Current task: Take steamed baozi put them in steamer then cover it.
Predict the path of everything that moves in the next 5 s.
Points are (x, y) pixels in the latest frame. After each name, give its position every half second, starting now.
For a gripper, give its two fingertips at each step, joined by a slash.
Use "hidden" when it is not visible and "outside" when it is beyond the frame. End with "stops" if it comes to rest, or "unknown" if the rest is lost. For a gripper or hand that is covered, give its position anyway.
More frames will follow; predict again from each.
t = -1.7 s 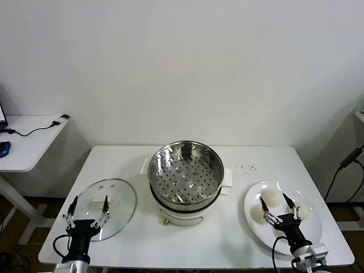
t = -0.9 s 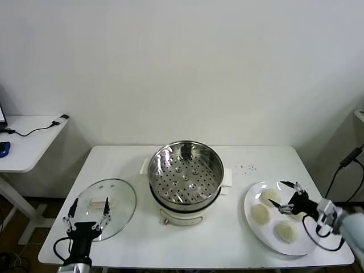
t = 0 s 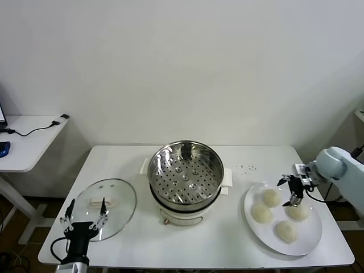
white baozi: (271, 197) (271, 197) (270, 195) (266, 185) (235, 150) (206, 144) (189, 154) (185, 163) stops
robot's left gripper: (73, 200)/(102, 199) (73, 200)/(102, 199) (73, 201)/(101, 200) (74, 202)/(102, 201) (74, 202)/(102, 201) (74, 202)/(102, 201) (74, 203)/(102, 203) (76, 205)/(104, 204) (76, 205)/(104, 205) stops
robot's right gripper: (274, 187)/(279, 207) (269, 188)/(275, 207) (269, 189)/(274, 204) (259, 168)/(267, 182) (222, 134)/(236, 144) (186, 144)/(203, 146) (178, 160)/(195, 158) (175, 161)/(195, 159) (183, 142)/(204, 144) (226, 136)/(239, 154) (255, 176)/(261, 197)

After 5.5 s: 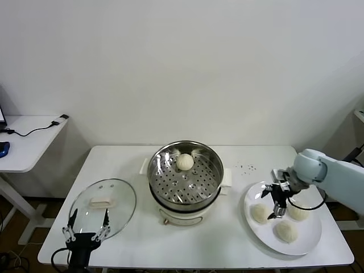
white baozi: (261, 213) (261, 213) (260, 212) (259, 186) (227, 143) (190, 150) (170, 168) (168, 178) stops
robot's left gripper: (77, 210)/(106, 210) (77, 211)/(106, 211) (77, 211)/(106, 211) (80, 210)/(109, 210) (83, 210)/(111, 210) (83, 210)/(111, 211) (81, 213)/(109, 213) (82, 212)/(109, 213) (84, 212)/(112, 212) (84, 214)/(112, 215) (83, 216)/(111, 216)
robot's right gripper: (263, 200)/(268, 221) (261, 204)/(266, 224) (260, 203)/(264, 220) (254, 167)/(258, 183) (217, 131)/(220, 147) (179, 145)/(182, 161) (170, 166)/(174, 182) (168, 167)/(172, 187) (194, 150)/(199, 171) (244, 164)/(247, 186) (274, 205)/(278, 228)

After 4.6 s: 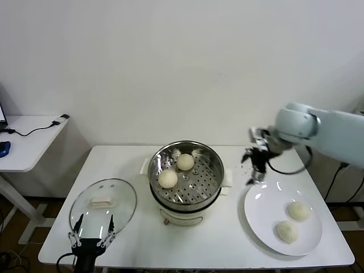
white baozi: (287, 231) (287, 231) (287, 231) (287, 231) (285, 229) (263, 187) (229, 158) (199, 165) (189, 185) (186, 194) (185, 195)
robot's left gripper: (83, 215)/(111, 215) (83, 216)/(111, 217) (83, 218)/(111, 218) (84, 218)/(111, 218) (84, 218)/(111, 218) (83, 218)/(111, 219) (84, 218)/(112, 219) (84, 220)/(112, 221) (84, 222)/(111, 223) stops
robot's right gripper: (251, 172)/(255, 194) (278, 211)/(283, 235) (286, 219)/(292, 242) (285, 220)/(290, 240) (281, 217)/(287, 235) (256, 176)/(267, 191) (214, 143)/(231, 152) (185, 167)/(204, 169) (179, 189)/(198, 189) (175, 192)/(199, 192) (185, 164)/(208, 172)

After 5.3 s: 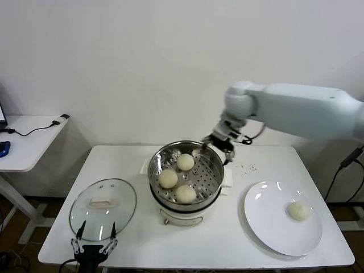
white baozi: (298, 211) (298, 211) (298, 211) (298, 210) (298, 210) (291, 198) (260, 162) (220, 146) (205, 158) (202, 173) (203, 176)
robot's right gripper: (213, 149)/(229, 166) (265, 167)/(273, 187) (298, 192)/(305, 213) (299, 200)/(306, 220) (296, 202)/(302, 220) (292, 196)/(297, 212) (260, 149)/(264, 164) (215, 135)/(220, 151) (203, 153)/(208, 168) (203, 166)/(208, 181) (202, 164)/(208, 183)

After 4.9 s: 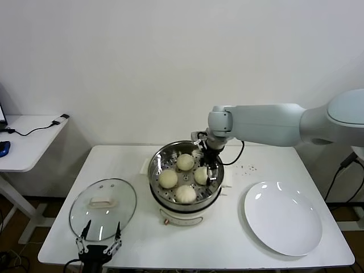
glass lid with white handle: (103, 209) (103, 209) (103, 209) (103, 209) (103, 209) (103, 209) (103, 209) (103, 209) (103, 209) (98, 207) (94, 205)
robot's left gripper: (91, 221)/(118, 223) (92, 219)/(119, 222) (89, 215)/(117, 218) (85, 211)/(113, 214) (79, 203)/(105, 212) (91, 203)/(101, 217) (95, 196)/(100, 209) (97, 187)/(101, 200) (99, 183)/(102, 195) (102, 188)/(103, 193) (97, 187)/(98, 188)
robot's right gripper: (203, 166)/(208, 184) (202, 151)/(207, 170) (202, 126)/(198, 146) (225, 115)/(211, 130) (252, 128)/(234, 137) (271, 155)/(252, 160) (279, 168)/(259, 172) (281, 171)/(261, 175) (282, 175)/(262, 179) (280, 178)/(260, 183) (282, 178)/(262, 182)

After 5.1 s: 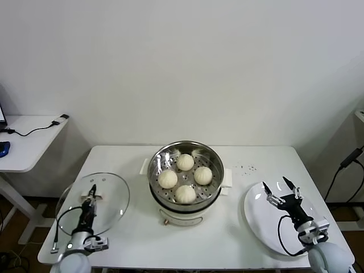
glass lid with white handle: (93, 205) (103, 191) (112, 178) (142, 168) (173, 167) (185, 171) stops
robot's left gripper: (95, 185)/(95, 187) (82, 170)/(82, 172) (105, 155)/(106, 157) (140, 145)/(141, 146) (171, 144)/(171, 146) (184, 148)/(184, 150) (186, 149)/(186, 151) (185, 150)/(185, 152) (186, 152)/(186, 153) (183, 151)/(184, 156) (179, 149)/(181, 165)
robot's right gripper: (283, 178)/(263, 182) (285, 176)/(265, 181) (283, 174)/(263, 180) (286, 175)/(267, 179) (291, 176)/(271, 181) (292, 176)/(272, 181) stops

